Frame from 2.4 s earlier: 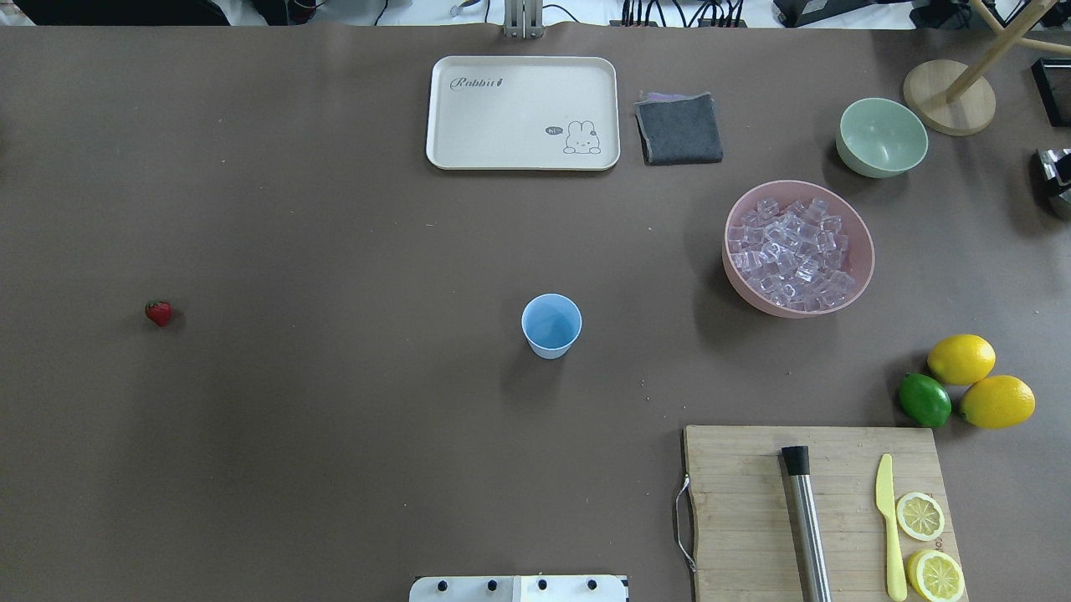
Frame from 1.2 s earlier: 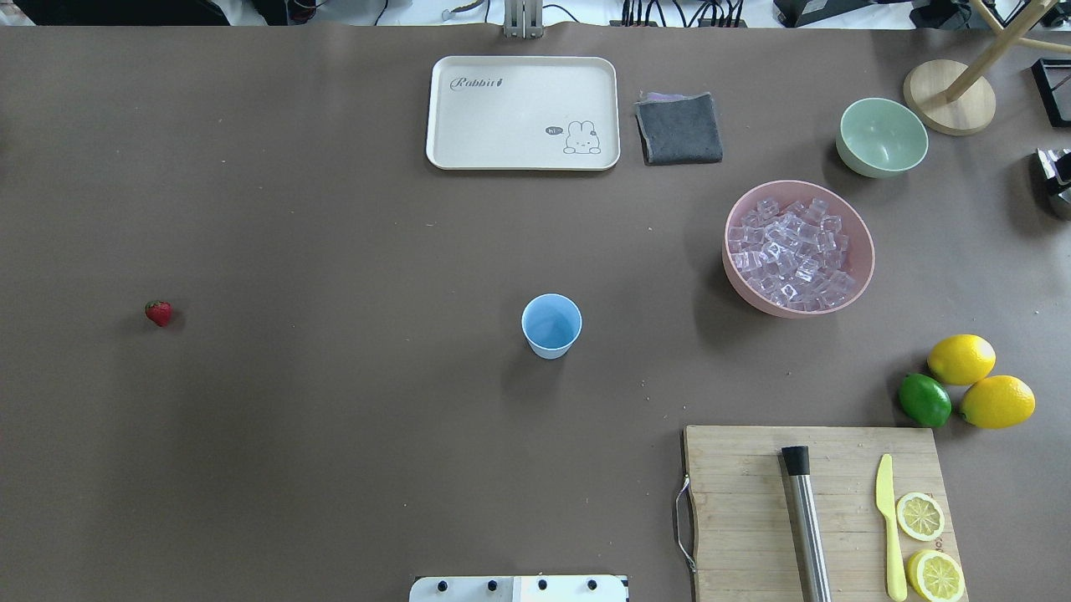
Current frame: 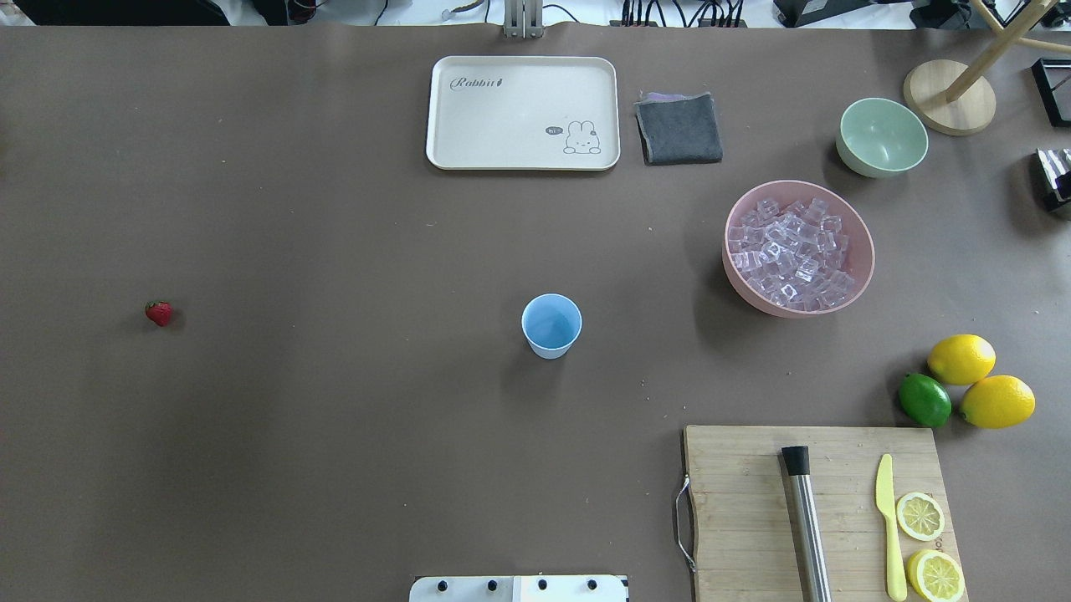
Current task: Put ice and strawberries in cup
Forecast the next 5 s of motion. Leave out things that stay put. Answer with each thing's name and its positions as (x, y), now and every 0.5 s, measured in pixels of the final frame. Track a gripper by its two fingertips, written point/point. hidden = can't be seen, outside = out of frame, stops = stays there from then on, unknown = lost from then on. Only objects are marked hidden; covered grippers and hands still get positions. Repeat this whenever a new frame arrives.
robot's right gripper: (1048, 206)/outside (999, 200)/(1058, 194) (876, 178)/(934, 180) (807, 186)/(864, 189) (778, 207)/(830, 213) (776, 220)/(826, 226) (778, 226)/(828, 231) (780, 227)/(827, 235) (780, 227)/(827, 237) (778, 232)/(821, 241) (785, 232)/(804, 236)

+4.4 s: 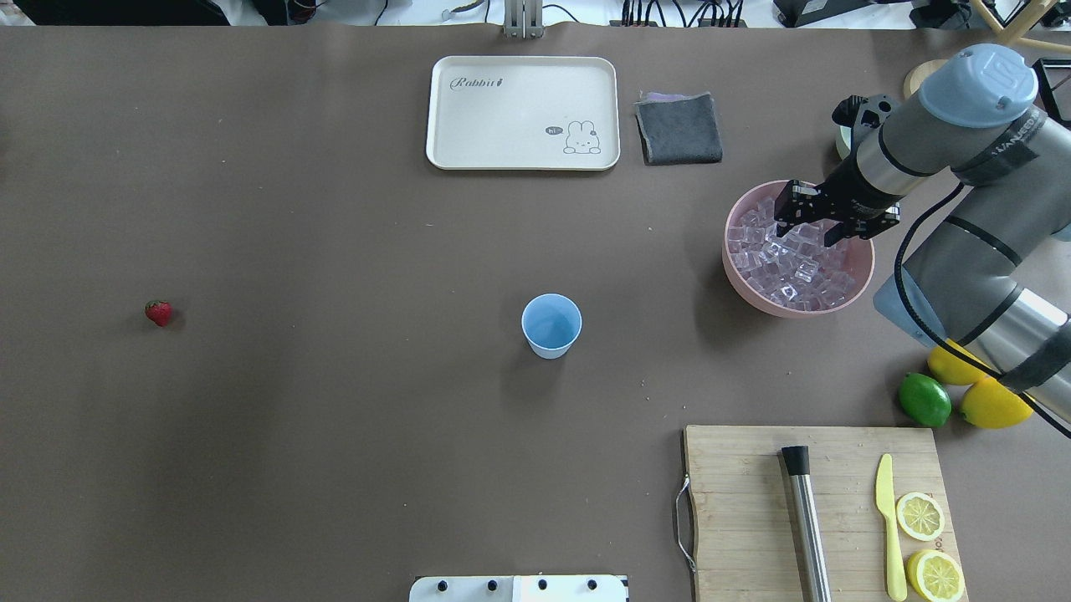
clear ice cube: (802, 236) (800, 233) (802, 219) (765, 214) (657, 241) (592, 286) (562, 322) (557, 328) (552, 328) stops
robot's right gripper: (779, 232)/(822, 241) (784, 234)/(804, 238) (793, 215)/(813, 220) (758, 208)/(778, 214) (639, 236)/(660, 243) (565, 287)/(587, 293) (550, 320)/(572, 324) (538, 315)/(581, 323) (560, 272)/(621, 285) (666, 210)/(723, 211) (730, 188)/(779, 171)

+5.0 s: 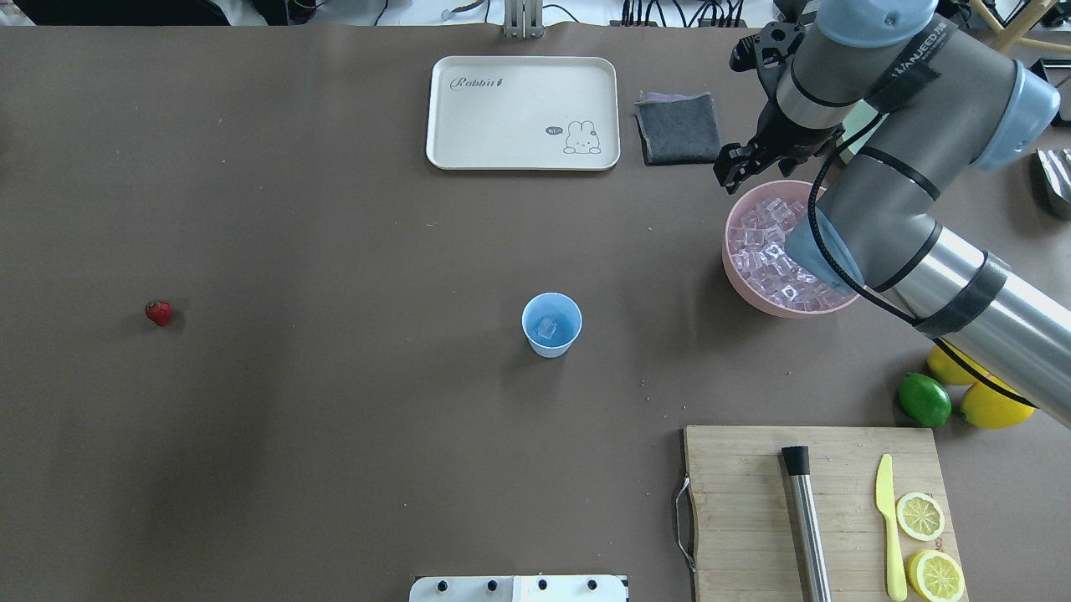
clear ice cube: (770, 211) (770, 211) (770, 211) (770, 211) (770, 211) (771, 211) (775, 213) (783, 202) (767, 199) (666, 238) (576, 303)
robot's right gripper: (729, 188)/(779, 172) (745, 197)/(787, 175) (753, 211)/(794, 190) (759, 217)/(798, 197) (761, 219)/(799, 200) (766, 220)/(800, 203) (772, 218)/(789, 210) (774, 211)/(788, 204) (759, 197)/(775, 191) (626, 242)/(644, 241) (555, 310)/(573, 311)

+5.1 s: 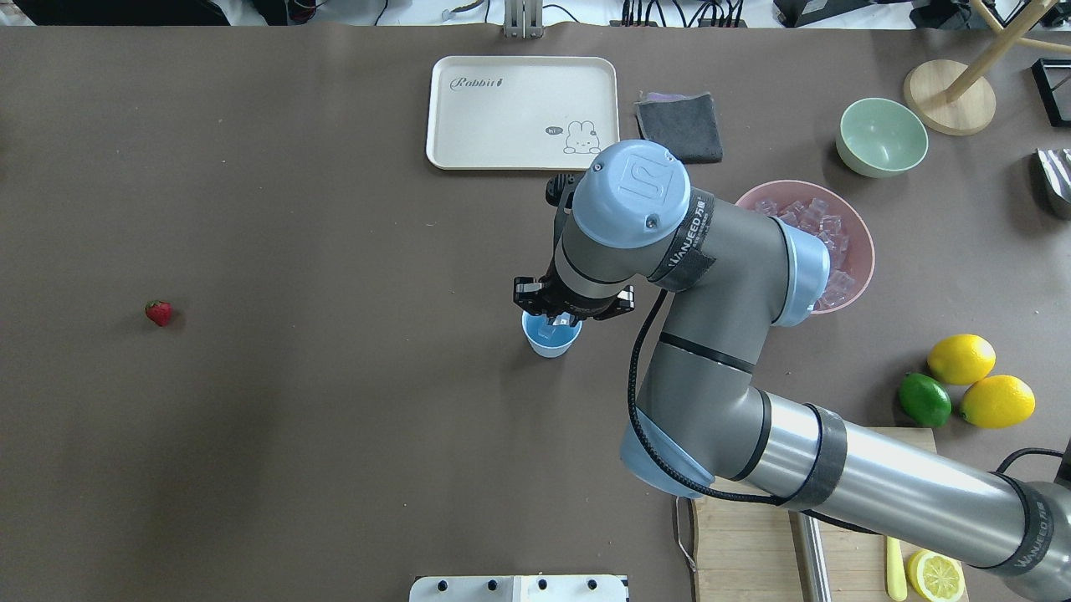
robot's right gripper: (551, 316)/(569, 317) (543, 322)/(561, 323) (528, 318)/(576, 322) (572, 272)/(621, 279) (702, 219)/(752, 231) (782, 223)/(832, 234) (775, 251)/(824, 260) (780, 267)/(824, 273) (785, 269)/(819, 273) (788, 268)/(823, 271) (794, 269)/(820, 271)

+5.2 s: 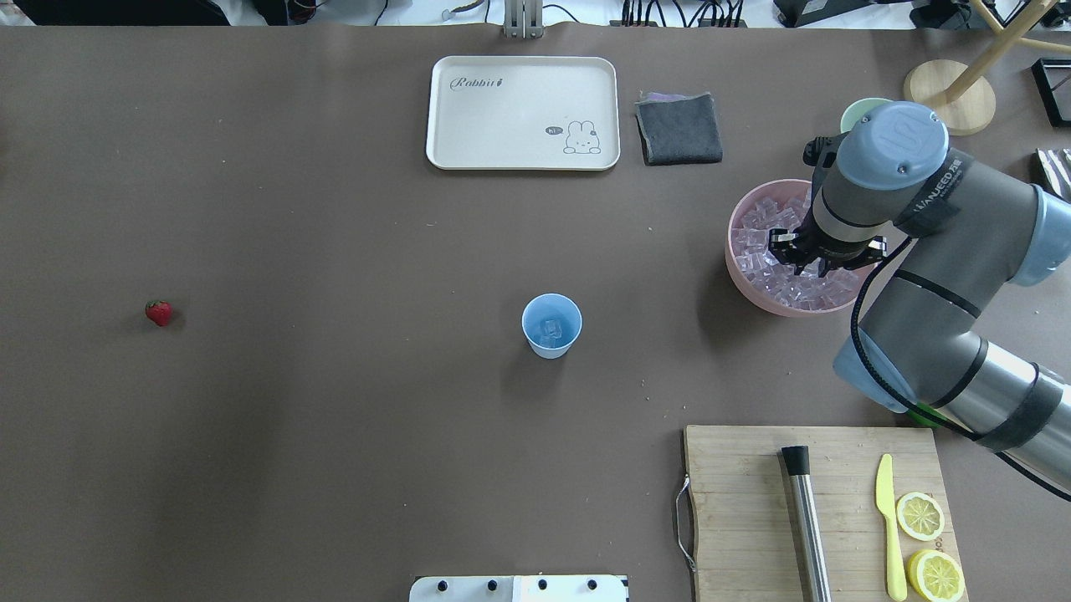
clear ice cube: (810, 271) (814, 260) (766, 242) (683, 243) (580, 292) (559, 308) (550, 326) stops
robot's left gripper: outside outside outside outside outside outside outside outside outside/(65, 246) (111, 287)/(169, 275) (129, 297)/(179, 286)
robot's right gripper: (796, 269)/(818, 271) (800, 262)/(818, 264) (782, 235)/(801, 237) (658, 238)/(677, 243) (563, 292)/(582, 298) (546, 306)/(564, 311) (534, 301)/(576, 312) (603, 235)/(672, 248) (692, 196)/(763, 201) (736, 179)/(807, 181) (741, 175)/(811, 177)

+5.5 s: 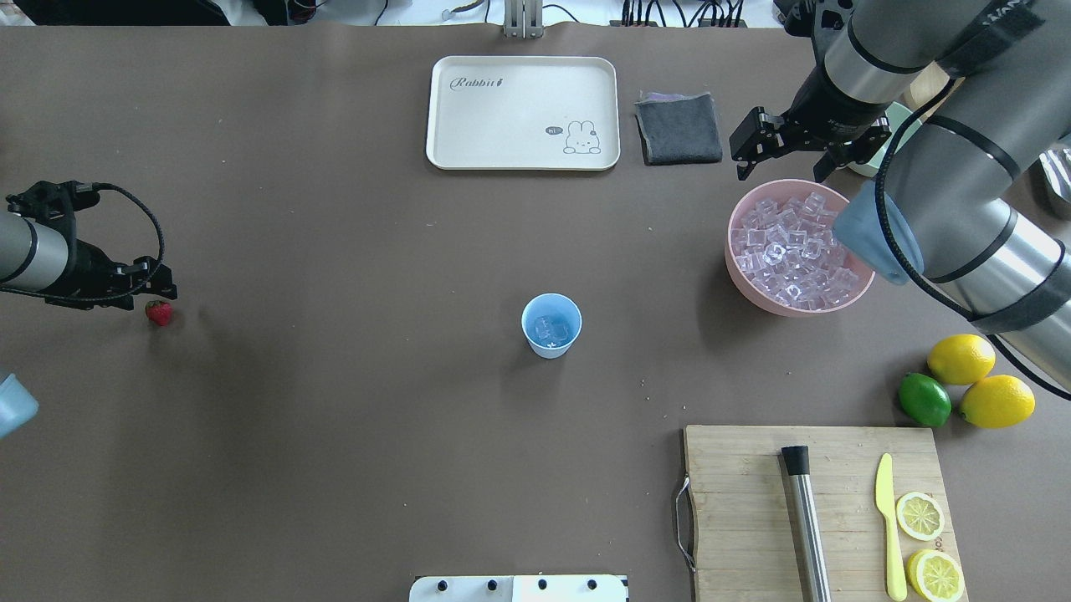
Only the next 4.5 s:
red strawberry: (159, 313) (159, 313) (159, 313) (187, 312) (280, 312) (373, 311) (464, 355) hidden hidden (557, 331)
robot's left gripper: (128, 305)/(170, 295) (129, 318)/(168, 309) (144, 321)/(167, 315) (150, 319)/(169, 315) (208, 298)/(227, 289) (355, 313)/(375, 301) (471, 371)/(492, 358) (522, 363)/(543, 351) (540, 348)/(559, 337) (535, 341)/(567, 324)
robot's right gripper: (741, 175)/(811, 177) (740, 176)/(811, 178) (741, 176)/(811, 178) (741, 175)/(812, 178) (744, 175)/(814, 178) (768, 173)/(838, 174) (848, 165)/(918, 161) (922, 177)/(991, 169) (943, 183)/(1012, 175) (952, 190)/(1022, 182)

